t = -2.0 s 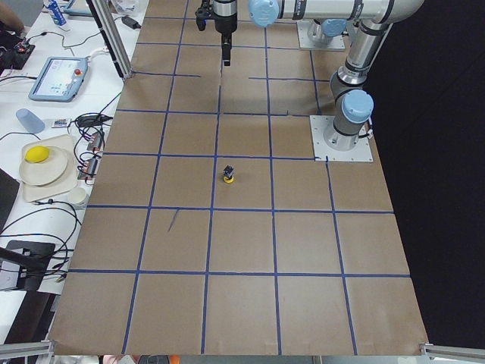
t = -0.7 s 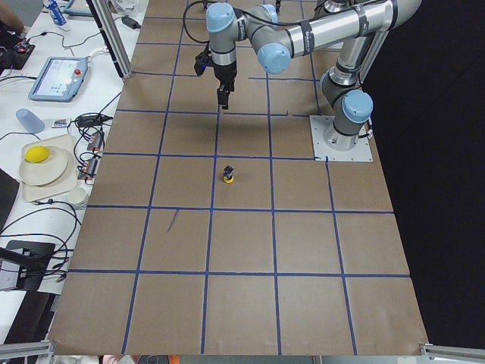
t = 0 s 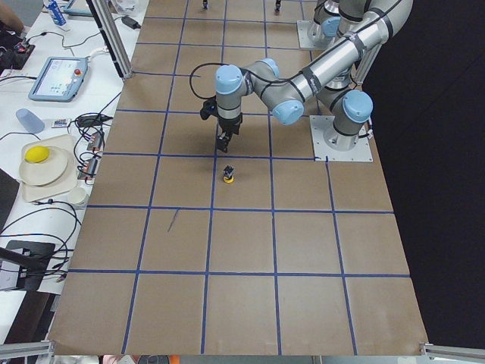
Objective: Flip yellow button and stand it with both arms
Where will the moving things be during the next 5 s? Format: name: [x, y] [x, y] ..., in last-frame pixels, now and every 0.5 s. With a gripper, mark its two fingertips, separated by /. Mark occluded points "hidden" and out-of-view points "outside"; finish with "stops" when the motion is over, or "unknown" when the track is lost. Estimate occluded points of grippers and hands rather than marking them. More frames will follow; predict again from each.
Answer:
yellow push button with black body: [228, 174] [228, 174] [228, 174] [228, 174] [228, 174] [225, 168] [228, 121] [230, 72] [233, 32] [235, 5] hidden
robot's left gripper: [226, 152]/[236, 135] [222, 170]/[234, 154] [222, 177]/[235, 162] [222, 179]/[234, 165] [223, 177]/[231, 169] [222, 169]/[228, 162] [220, 130]/[224, 122] [228, 74]/[230, 65] [232, 29]/[233, 19] [234, 11]/[235, 1] [233, 1]/outside

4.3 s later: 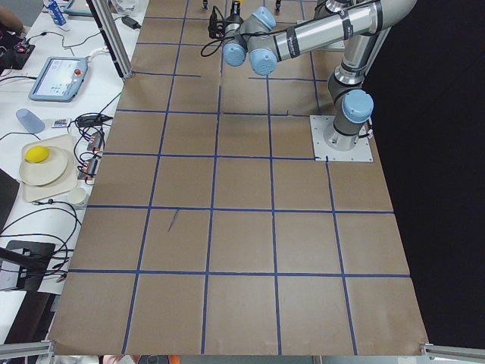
robot's left gripper: [234, 14]/[234, 4] [233, 3]/outside outside outside outside outside outside outside outside outside [237, 11]/outside

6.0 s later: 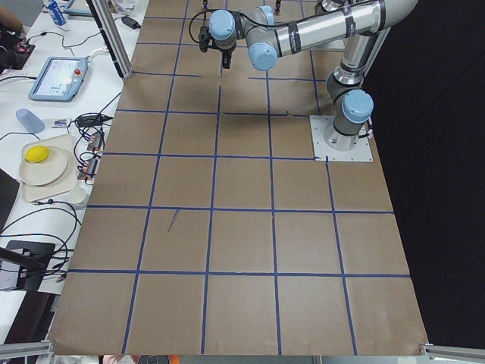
robot's left gripper: [229, 63]/[230, 41] [225, 76]/[227, 58] [220, 74]/[223, 59] [219, 75]/[222, 60] [221, 76]/[224, 62] [220, 76]/[223, 61] [219, 76]/[221, 61] [220, 76]/[221, 61] [221, 73]/[221, 58] [221, 72]/[221, 56] [223, 70]/[223, 54]
robot's right gripper: outside outside outside outside [247, 1]/[241, 1] outside outside outside outside outside outside

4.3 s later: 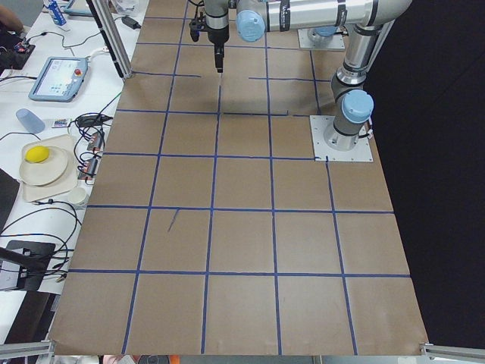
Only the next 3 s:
robot's left gripper: [220, 73]/[221, 57] [222, 71]/[223, 54] [223, 69]/[224, 53] [225, 68]/[226, 52] [226, 68]/[226, 52] [231, 63]/[232, 46] [234, 55]/[235, 40]

